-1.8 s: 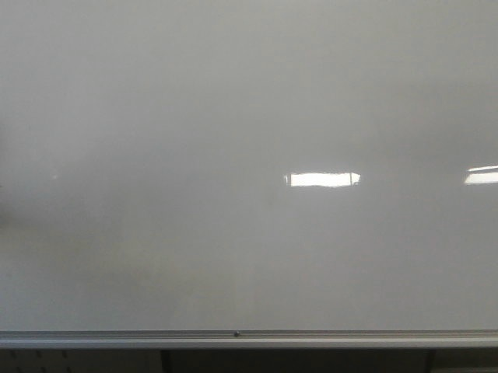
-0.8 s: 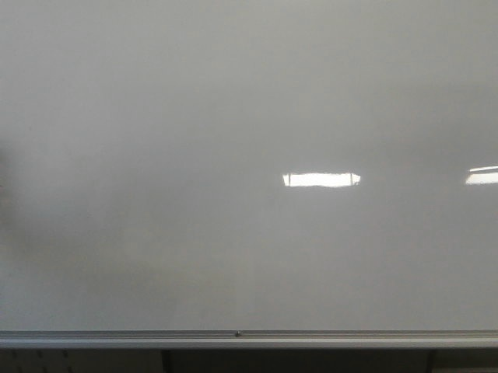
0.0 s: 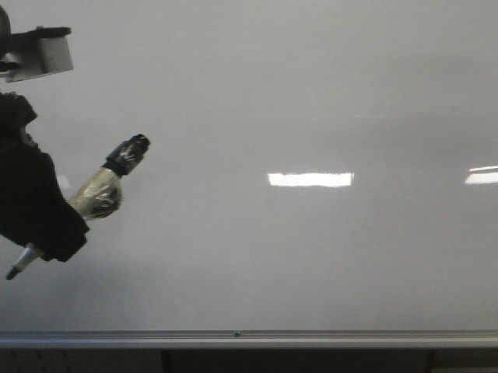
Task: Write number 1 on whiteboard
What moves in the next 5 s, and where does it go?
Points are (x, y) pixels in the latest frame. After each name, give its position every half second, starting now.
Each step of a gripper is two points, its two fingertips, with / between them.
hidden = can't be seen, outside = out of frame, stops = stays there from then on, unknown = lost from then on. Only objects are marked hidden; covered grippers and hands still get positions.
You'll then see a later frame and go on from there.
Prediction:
white marker with black tip and taped barrel: (82, 204) (122, 171) (148, 148) (173, 126) (196, 110) (219, 95) (272, 75) (352, 52) (392, 43) (350, 66) (345, 81)
left gripper: (75, 246)/(65, 239) (101, 232)/(94, 224) (126, 215)/(121, 206) (151, 198)/(148, 187) (166, 186)/(167, 171) (178, 176)/(184, 155) outside outside outside outside outside
right gripper: outside (442, 2)/(453, 12) (337, 2)/(356, 44) (229, 2)/(258, 76) (225, 9)/(251, 69) (253, 18)/(271, 49) (308, 17)/(321, 32) (386, 8)/(395, 16) (419, 9)/(427, 13) (362, 31)/(369, 40) (352, 47)/(359, 57)

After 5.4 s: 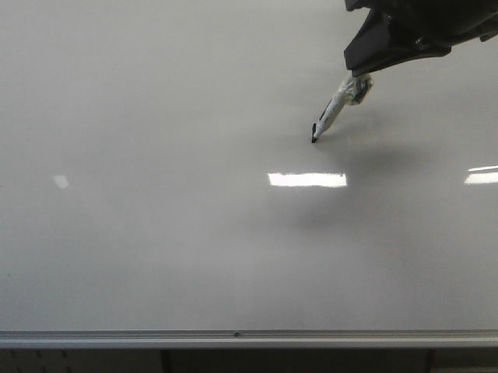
white marker with black tip and taped barrel: (345, 93) (341, 163) (305, 107) (269, 49) (240, 24) (226, 20) (222, 19) (200, 63) (22, 94) hidden hidden
left gripper: outside outside outside outside (128, 16)/(132, 56) (221, 54)/(204, 91) (243, 75)/(228, 102) (199, 120)/(192, 124) (27, 137)/(20, 136) outside outside
right gripper: (349, 61)/(356, 71) (338, 129)/(346, 139) outside outside outside outside outside outside outside outside outside

